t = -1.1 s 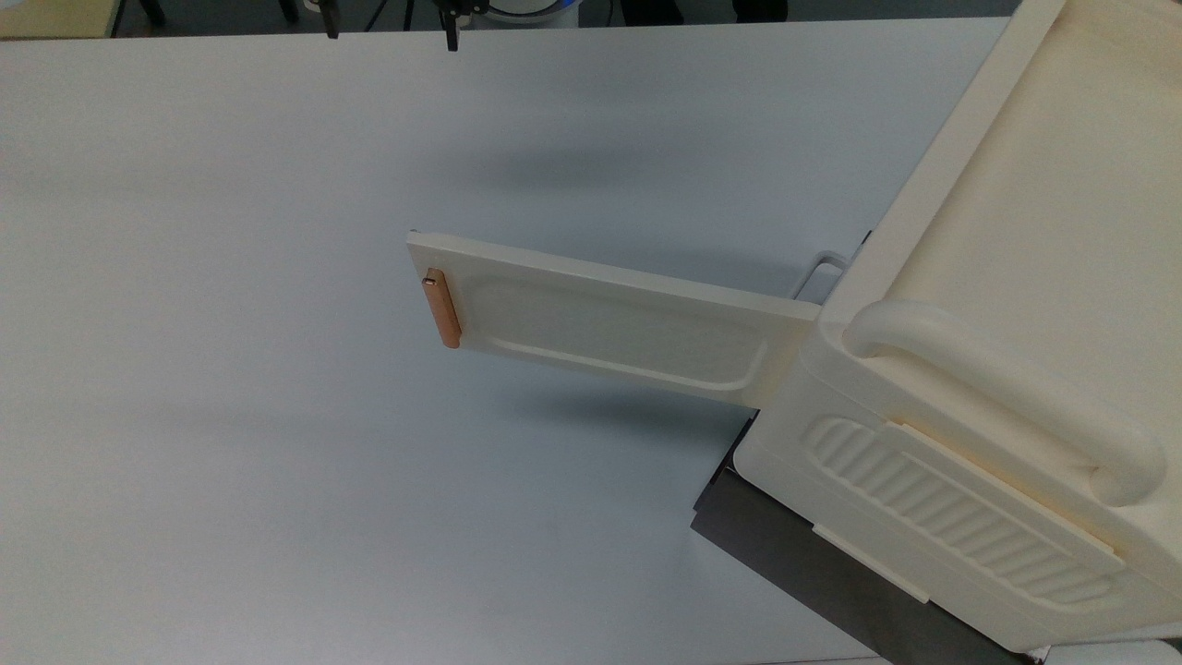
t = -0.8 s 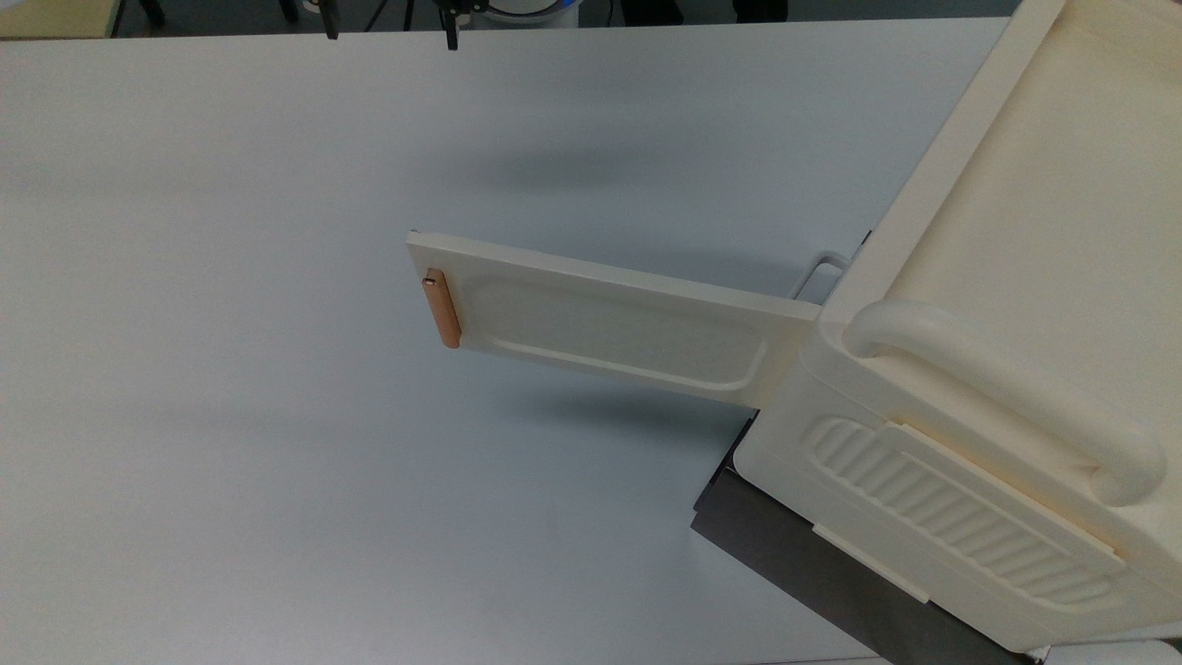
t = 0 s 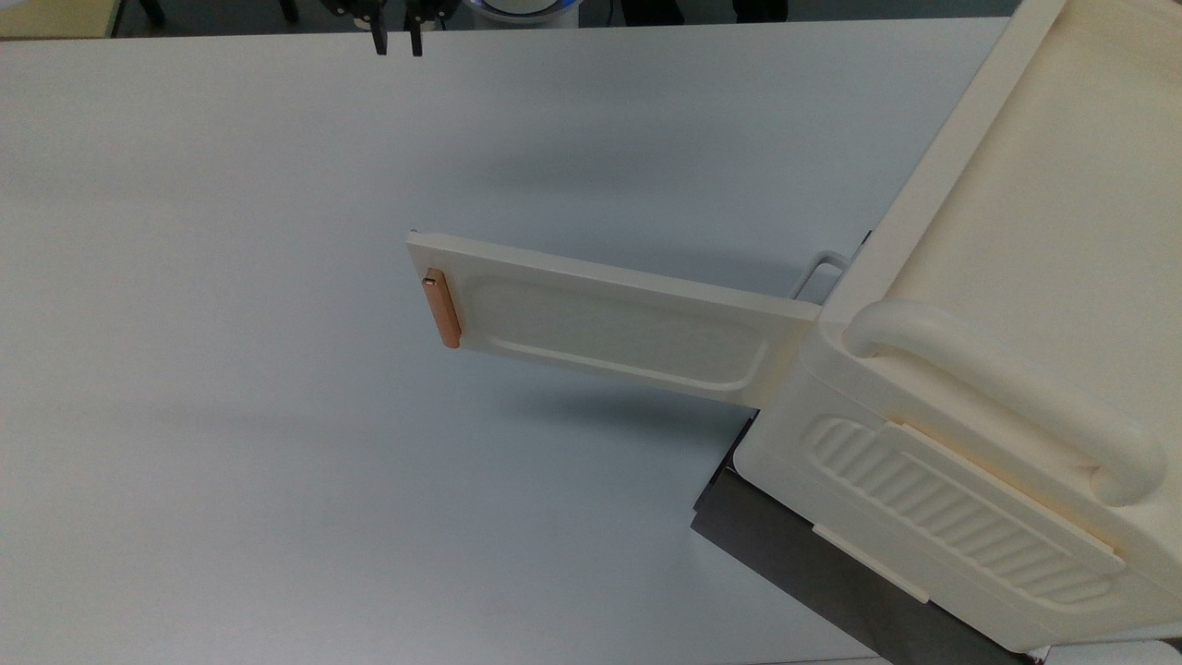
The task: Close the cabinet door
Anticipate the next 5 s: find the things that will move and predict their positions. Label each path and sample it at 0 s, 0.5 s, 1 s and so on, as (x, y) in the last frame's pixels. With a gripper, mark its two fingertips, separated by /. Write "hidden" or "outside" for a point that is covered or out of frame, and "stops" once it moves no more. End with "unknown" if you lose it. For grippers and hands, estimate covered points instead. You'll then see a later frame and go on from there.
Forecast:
cream cabinet door with copper handle: (611, 321) (611, 321) (611, 321) (611, 321) (611, 321) (611, 321) (622, 299) (654, 264) (750, 218) (862, 220) (883, 229)
gripper: (380, 46)/(415, 47) (388, 62)/(389, 62) (336, 134)/(337, 134) (309, 202)/(310, 202) (334, 247)/(335, 247) (425, 305)/(426, 305) (466, 282)/(467, 282) (543, 236)/(545, 236) (719, 104)/(720, 104) (739, 104)/(740, 103) (781, 109)/(782, 109)

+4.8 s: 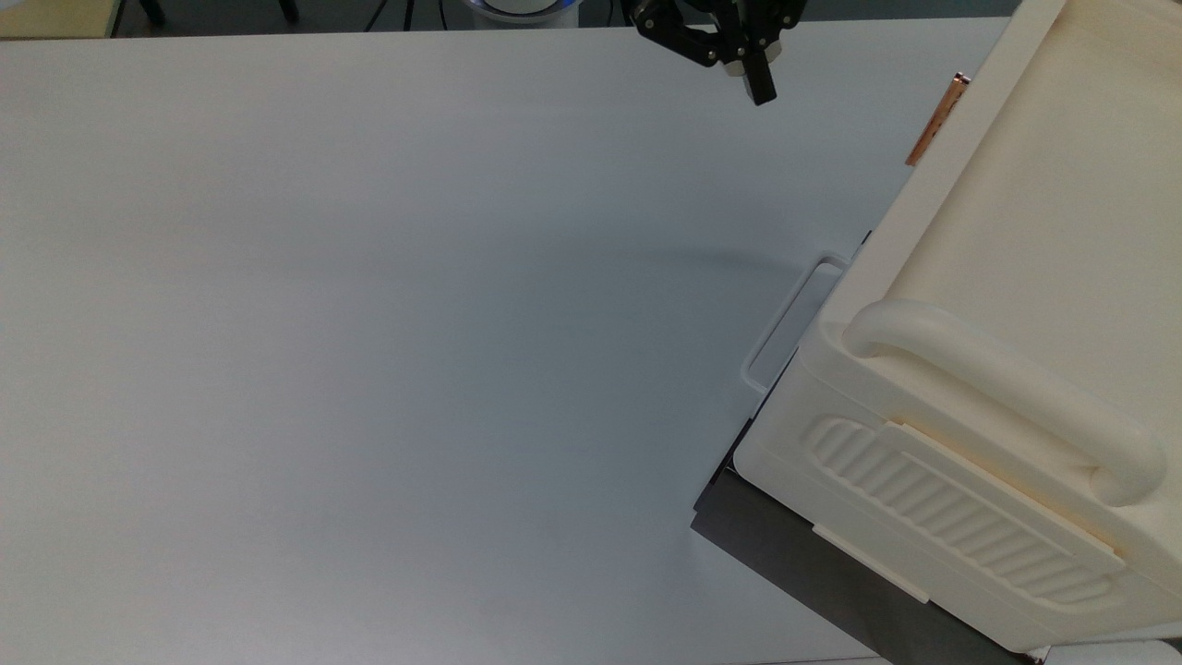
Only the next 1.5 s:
gripper: (766, 101)/(767, 101) (720, 151)/(721, 151) (464, 129)/(465, 129) (376, 70)/(403, 72)

